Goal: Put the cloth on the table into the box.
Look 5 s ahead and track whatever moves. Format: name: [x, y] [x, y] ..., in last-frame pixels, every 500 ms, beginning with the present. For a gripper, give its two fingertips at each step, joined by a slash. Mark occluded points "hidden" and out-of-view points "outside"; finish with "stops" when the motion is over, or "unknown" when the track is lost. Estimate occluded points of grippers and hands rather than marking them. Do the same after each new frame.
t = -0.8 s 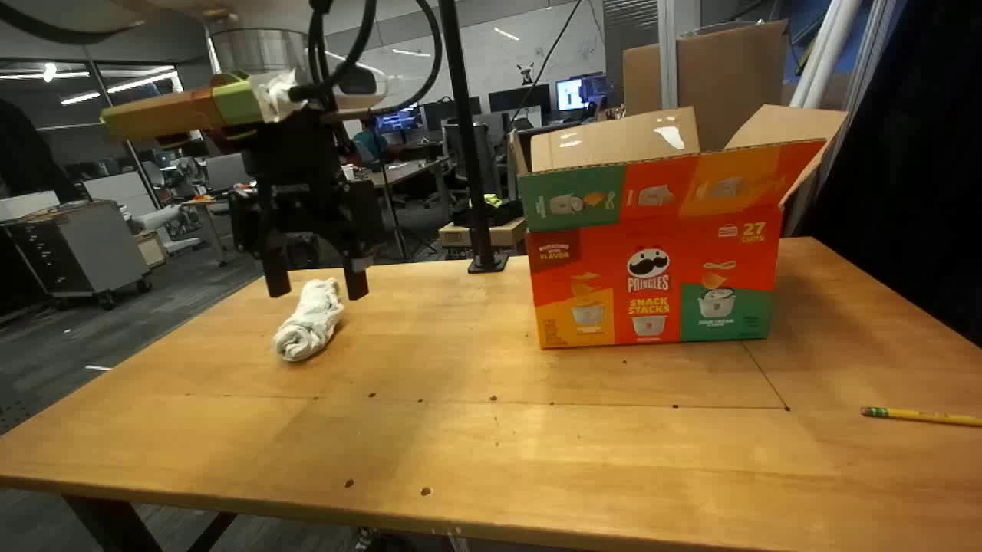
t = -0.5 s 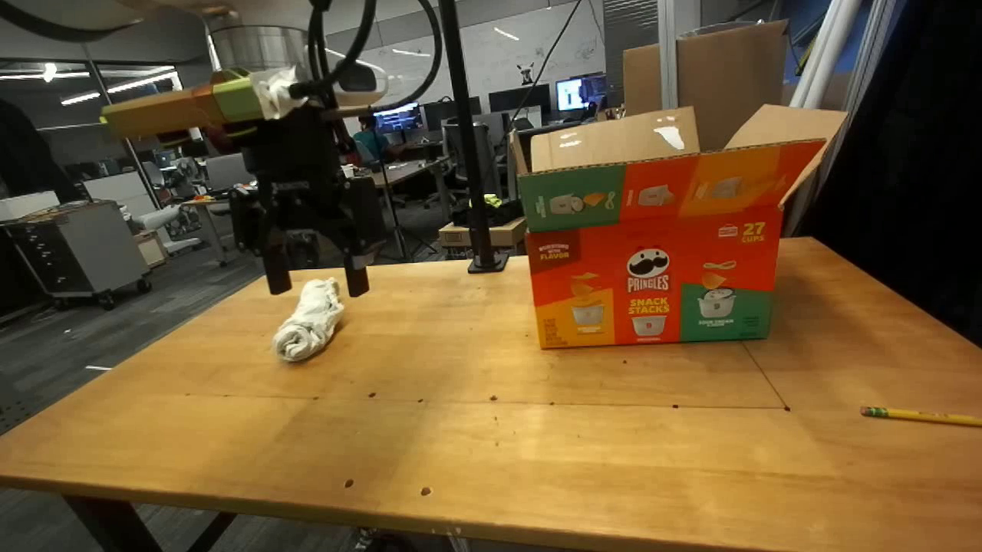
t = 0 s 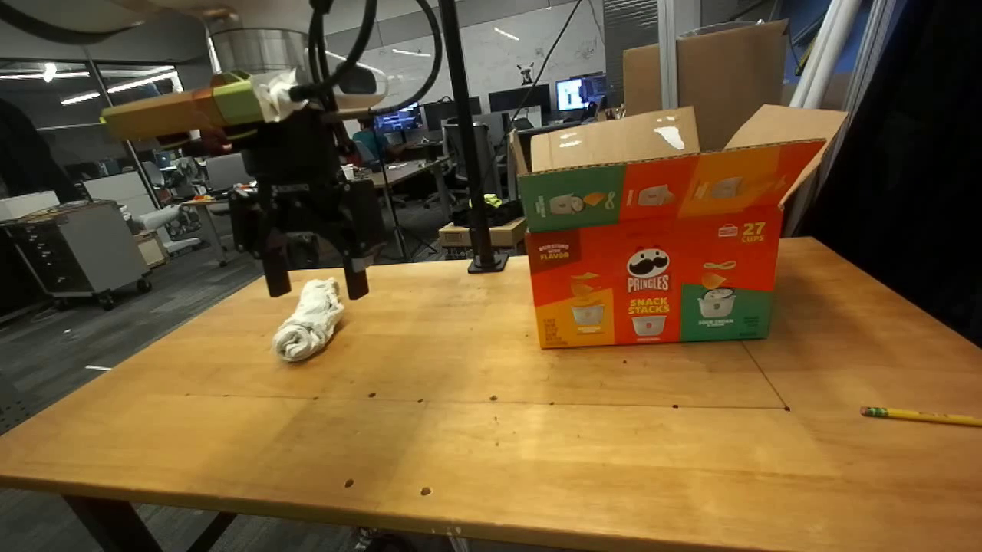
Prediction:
rolled white cloth: [308, 320] [308, 320] [308, 320] [308, 320] [308, 320] [308, 320] [310, 317] [312, 311] [314, 305] [332, 265] [357, 212]
gripper: [358, 296]/[285, 296] [334, 299]/[256, 303] [330, 285]/[257, 297] [334, 264]/[272, 278] [334, 267]/[278, 282] [324, 282]/[270, 298] [325, 307]/[271, 323] [317, 324]/[287, 332] [314, 312]/[306, 315] [327, 272]/[319, 276] [353, 218]/[345, 222]

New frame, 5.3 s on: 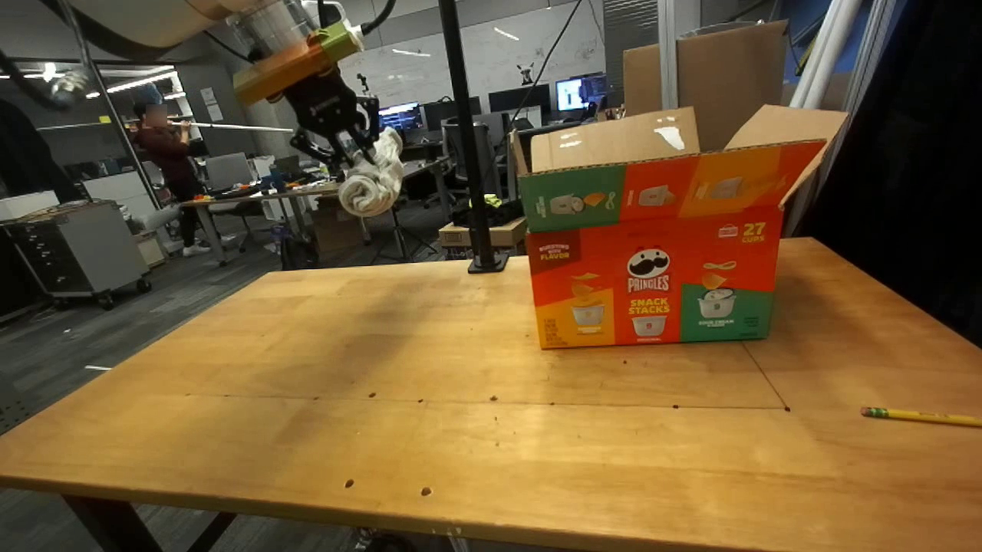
rolled white cloth: [373, 176] [419, 114] [484, 63] [538, 58] [567, 83] [582, 115] [591, 135] [591, 135] [591, 135] hidden hidden
gripper: [376, 175]/[368, 179] [416, 112]/[408, 117] [486, 57]/[477, 64] [545, 36]/[535, 45] [580, 92]/[570, 100] [594, 137]/[581, 146] [595, 139]/[581, 147] [594, 138]/[581, 147] [594, 138]/[581, 147] [599, 141]/[574, 157] [614, 84]/[551, 129]

